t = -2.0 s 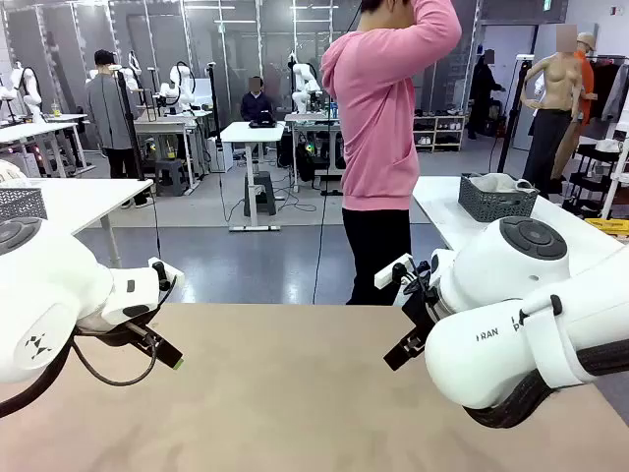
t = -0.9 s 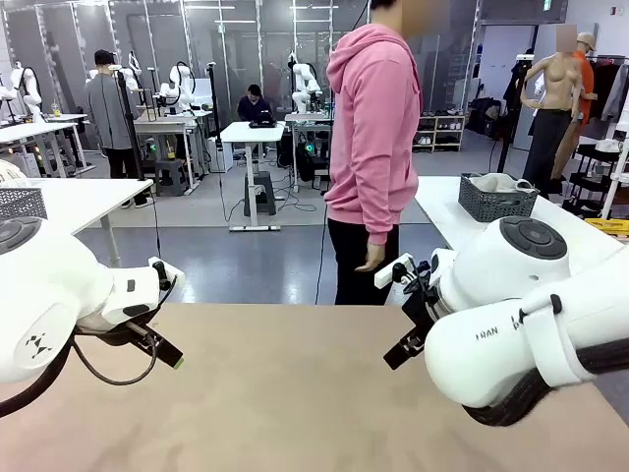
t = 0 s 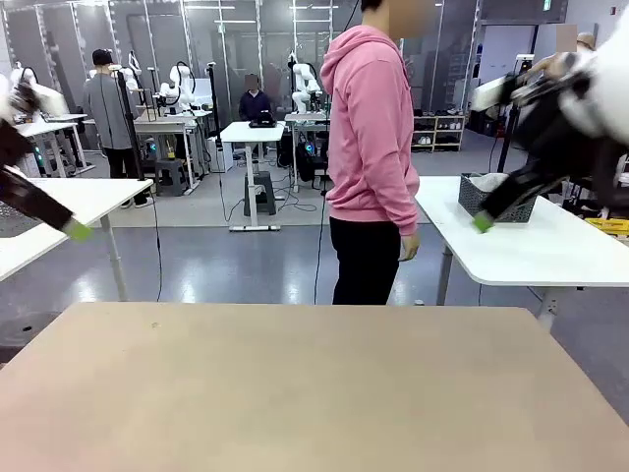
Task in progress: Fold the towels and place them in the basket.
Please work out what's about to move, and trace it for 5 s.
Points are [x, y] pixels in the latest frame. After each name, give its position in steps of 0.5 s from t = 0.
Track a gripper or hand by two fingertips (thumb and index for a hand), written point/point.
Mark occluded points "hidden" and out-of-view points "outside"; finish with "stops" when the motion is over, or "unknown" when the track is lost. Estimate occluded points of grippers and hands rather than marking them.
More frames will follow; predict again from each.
light blue towel: hidden hidden hidden hidden hidden hidden hidden [464, 169] [443, 176] hidden [443, 176]
dark gray perforated basket: [498, 199] [498, 199] [498, 199] [498, 199] [494, 197] [472, 187] [468, 169] [491, 137] [501, 128] [459, 198] [486, 219]
green towel: hidden hidden hidden hidden hidden hidden hidden [470, 174] [444, 179] hidden [444, 179]
pile of green and beige towels: [499, 187] [499, 187] [499, 187] [499, 187] [495, 185] [476, 176] [467, 173] [474, 179] stops
hand on the left: [400, 260]/[409, 260] [403, 256]/[411, 255] [405, 255]/[413, 256] [428, 235]/[435, 241] [501, 187]/[503, 196] [483, 177]/[482, 188] [480, 160]/[479, 172] [500, 133]/[503, 141] [506, 127]/[511, 135] [466, 187]/[466, 200] [387, 244]/[383, 253]
hand on the right: outside outside outside outside outside outside outside outside [471, 115]/[478, 122] [460, 174]/[468, 174] [473, 196]/[485, 197]
robot's left gripper: [76, 236]/[41, 215] outside outside stops
robot's right gripper: [525, 204]/[489, 224] outside outside stops

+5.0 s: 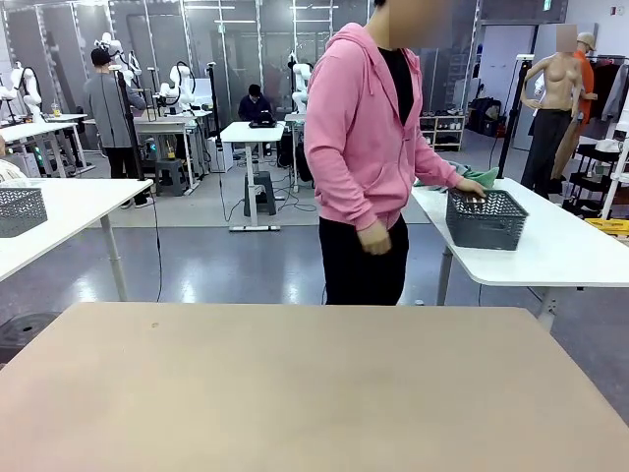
light blue towel: [443, 176] [443, 176] [443, 176] [443, 176] [443, 176] [445, 177] [442, 175] [415, 183] [382, 199] [340, 229] [298, 258]
dark gray perforated basket: [486, 219] [539, 230] [582, 239] stops
hand on the left: [387, 244]/[383, 253] [388, 250]/[385, 260] [390, 258]/[391, 267] [401, 271]/[412, 276] [412, 278]/[423, 280] [396, 268]/[406, 271] [383, 231]/[392, 234] [403, 181]/[407, 187] [387, 163]/[388, 172] [316, 194]/[318, 203] [246, 225]/[248, 235]
hand on the right: [473, 196]/[485, 197] [519, 203]/[531, 205] [539, 210]/[553, 212] [467, 208]/[480, 207] [446, 180]/[455, 175] [451, 171]/[461, 170] [448, 158]/[455, 155] [425, 151]/[433, 151] [399, 160]/[406, 162] [366, 192]/[372, 197] [333, 225]/[338, 231]

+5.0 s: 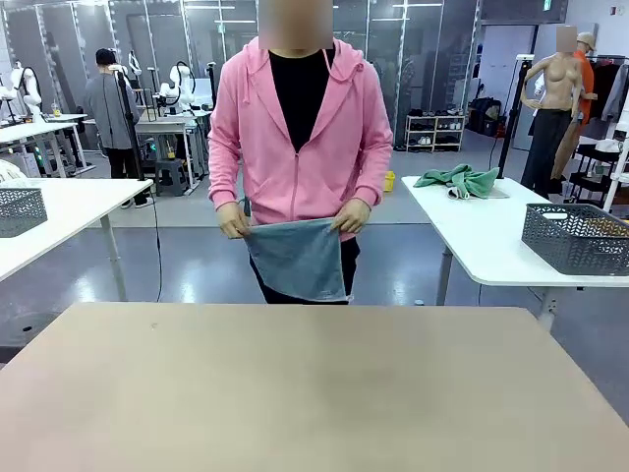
light blue towel: [298, 258] [292, 220] [274, 395] [280, 396] [280, 392] stops
hand on the left: [246, 225]/[248, 235] [208, 149]/[211, 165] [212, 313]/[205, 327] [222, 326]/[219, 341] [229, 299]/[226, 312] [227, 295]/[223, 306] [251, 300]/[247, 308] [319, 283]/[325, 286] [374, 272]/[383, 273] [409, 268]/[418, 268] [422, 268]/[432, 268]
hand on the right: [333, 225]/[338, 231] [355, 155]/[371, 172] [357, 343]/[370, 344] [354, 345]/[367, 338] [371, 300]/[388, 307] [369, 267]/[378, 277] [367, 251]/[370, 260] [375, 233]/[377, 241] outside outside outside
robot's left gripper: outside outside outside outside outside outside outside outside [54, 321]/[61, 269] [72, 362]/[85, 308] [73, 364]/[86, 310]
robot's right gripper: outside outside outside outside outside outside outside outside/[608, 236] [497, 286]/[498, 344] [470, 304]/[472, 361] [470, 303]/[472, 361]

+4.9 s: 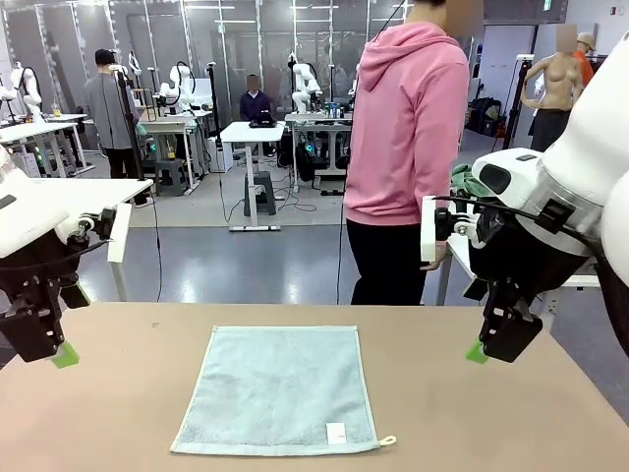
green towel: [444, 179] [444, 179] [459, 145] [443, 178] [438, 192] [441, 196] [452, 199] [506, 166] [481, 211] [466, 217] [466, 217]
hand on the left: [422, 268]/[432, 268] outside [436, 181]/[439, 187] [460, 148]/[463, 158] [454, 167]/[456, 178] [447, 194]/[442, 205] [485, 179]/[481, 190] [521, 139]/[522, 150] [470, 204]/[466, 216] [446, 216]/[442, 227] [463, 204]/[460, 214]
hand on the right: outside [454, 171]/[463, 169] [455, 116]/[466, 112] [440, 139]/[449, 137] [443, 153]/[452, 151] [439, 164]/[448, 163] [451, 158]/[460, 157] [474, 130]/[482, 125] [442, 175]/[450, 174] outside [439, 181]/[446, 182]
robot's left gripper: [72, 362]/[85, 308] [113, 409]/[129, 356] [150, 437]/[170, 386] [168, 457]/[185, 409] [172, 467]/[186, 419] [179, 469]/[192, 423] outside/[188, 431] [184, 458]/[187, 444] [188, 453]/[190, 446] [189, 450]/[190, 446] [188, 438]/[189, 435]
robot's right gripper: [472, 301]/[474, 359] [426, 333]/[431, 389] [384, 386]/[392, 441] [374, 404]/[385, 458] [374, 413]/[383, 464] [371, 414]/[379, 463] [370, 420]/[377, 467] [370, 440]/[372, 451] [369, 432]/[371, 447] [370, 435]/[371, 444] [370, 430]/[371, 439]

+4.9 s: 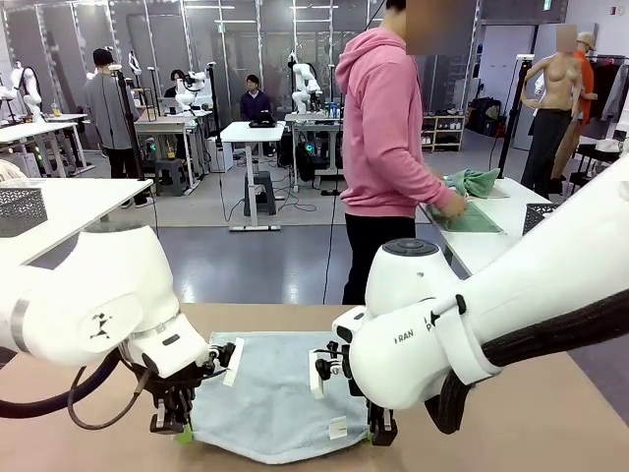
light blue towel: [278, 395] [274, 400] [272, 401] [270, 394] [272, 387] [276, 382] [277, 375] stops
robot's left gripper: [190, 438]/[191, 435] [189, 434]/[191, 431] [186, 416]/[187, 412] [185, 410]/[187, 407] [188, 368]/[189, 365] [202, 354]/[202, 352] [202, 348]/[203, 346] [204, 349]/[205, 348] [206, 349]/[205, 328] stops
robot's right gripper: [372, 435]/[373, 444] [357, 411]/[358, 421] [358, 401]/[358, 411] [358, 381]/[358, 389] [348, 351]/[347, 357] [349, 347]/[348, 352] [353, 340]/[352, 345] [351, 338]/[349, 342] [349, 317]/[341, 341] [352, 310]/[341, 332] [351, 310]/[340, 334]

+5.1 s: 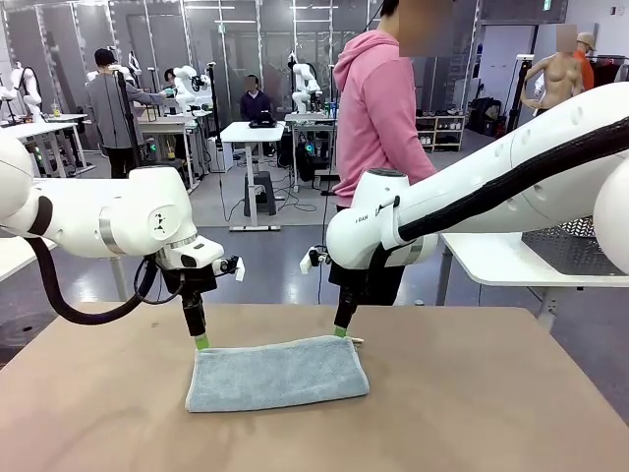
light blue towel: [278, 376] [278, 376] [278, 376] [278, 376] [278, 376] [278, 376] [278, 376] [279, 376] [280, 376] [282, 376] [332, 374]
hand on the right: outside outside outside outside outside outside outside outside outside [407, 183]/[414, 184] [445, 170]/[455, 167]
robot's left gripper: [204, 346]/[203, 325] [173, 317]/[157, 295] [116, 272]/[86, 254] [123, 284]/[94, 266] [89, 242]/[60, 223] [12, 144]/outside outside outside outside stops
robot's right gripper: [351, 311]/[340, 334] [356, 315]/[333, 333] [369, 323]/[337, 335] [368, 322]/[337, 335] [372, 340]/[338, 350] [366, 356]/[330, 360] [366, 364]/[330, 367] [358, 372]/[346, 373] [358, 367]/[343, 368] [349, 368]/[347, 368] [399, 364]/[397, 364]

